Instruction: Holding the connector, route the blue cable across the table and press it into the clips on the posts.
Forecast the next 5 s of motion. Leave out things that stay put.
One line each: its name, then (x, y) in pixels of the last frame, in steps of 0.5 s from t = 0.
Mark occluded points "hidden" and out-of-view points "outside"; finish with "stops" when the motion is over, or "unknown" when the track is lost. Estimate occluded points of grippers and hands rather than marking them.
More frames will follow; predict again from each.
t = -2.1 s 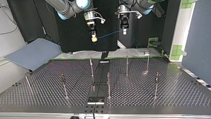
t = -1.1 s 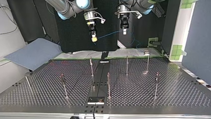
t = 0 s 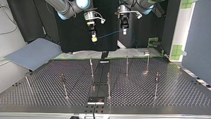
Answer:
blue cable with connector: (125, 34) (125, 34) (125, 34) (125, 34) (125, 34) (125, 34) (126, 32) (128, 31) (127, 35) (130, 39) (133, 42)
robot's left gripper: (124, 34) (124, 34) (124, 34) (124, 34) (124, 34) (125, 34) (125, 33) (124, 33) (129, 35) (132, 40) (140, 44)
robot's right gripper: (95, 39) (95, 39) (95, 39) (95, 39) (95, 39) (95, 39) (98, 33) (98, 31) (104, 39) (110, 46) (111, 53)

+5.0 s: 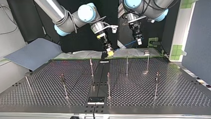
blue cable with connector: (133, 42) (136, 47) (139, 51) (142, 55) (146, 59) (150, 63) (152, 66) (153, 68) (152, 70) (152, 71) (151, 72)
robot's left gripper: (140, 44) (146, 50) (151, 54) (155, 59) (161, 65) (166, 69) (173, 73) (171, 77) (172, 82) (168, 84) (170, 83)
robot's right gripper: (111, 53) (116, 55) (118, 60) (121, 64) (123, 71) (128, 73) (128, 74) (129, 76) (128, 78) (127, 80) (125, 81)

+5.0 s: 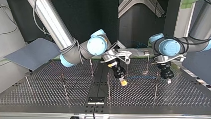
blue cable with connector: (151, 72) (151, 71) (150, 69) (149, 69) (149, 69) stops
robot's left gripper: (170, 83) (173, 79) (171, 75) (168, 69) (163, 67) (153, 69) (150, 75) (150, 79) (149, 84) (149, 84) (148, 77)
robot's right gripper: (125, 81) (125, 80) (124, 80) (124, 81) (123, 81) (122, 81) (122, 81) (122, 81) (122, 81) (122, 81) (122, 77)

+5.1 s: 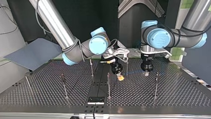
blue cable with connector: (147, 70) (145, 64) (145, 60) (144, 59) (142, 59) (141, 59) (141, 61) (141, 63) (141, 64) (141, 63) (141, 62)
robot's left gripper: (147, 75) (145, 67) (141, 59) (139, 59) (137, 58) (136, 58) (135, 61) (136, 66) (138, 69) (138, 65) (136, 58)
robot's right gripper: (121, 76) (119, 68) (116, 62) (115, 59) (114, 58) (112, 57) (110, 60) (107, 62) (104, 64) (103, 64) (102, 64)

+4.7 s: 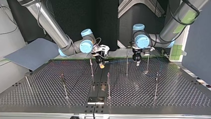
blue cable with connector: (141, 63) (140, 62) (140, 62) (139, 62) (139, 62) (139, 63) (139, 63) (139, 63) (138, 63) (138, 64) (137, 65)
robot's left gripper: (137, 63) (135, 55) (126, 54) (117, 56) (117, 59) (116, 62) (117, 62) (118, 62) (117, 63) (117, 64) (117, 67)
robot's right gripper: (103, 64) (102, 64) (101, 64) (101, 65) (101, 65) (100, 65) (100, 65) (100, 65) (96, 69) (93, 68) (88, 68)

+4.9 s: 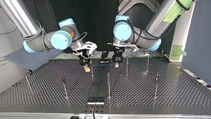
blue cable with connector: (137, 64) (136, 66) (136, 67) (136, 68) (136, 71) (135, 74) (134, 74) (133, 71) (132, 69) (131, 67) (130, 67)
robot's left gripper: (117, 67) (117, 71) (119, 74) (118, 76) (120, 82) (122, 86) (123, 84) (124, 82) (121, 73) (108, 67) (98, 66)
robot's right gripper: (89, 67) (85, 70) (85, 71) (86, 72) (84, 77) (80, 79) (78, 80) stops

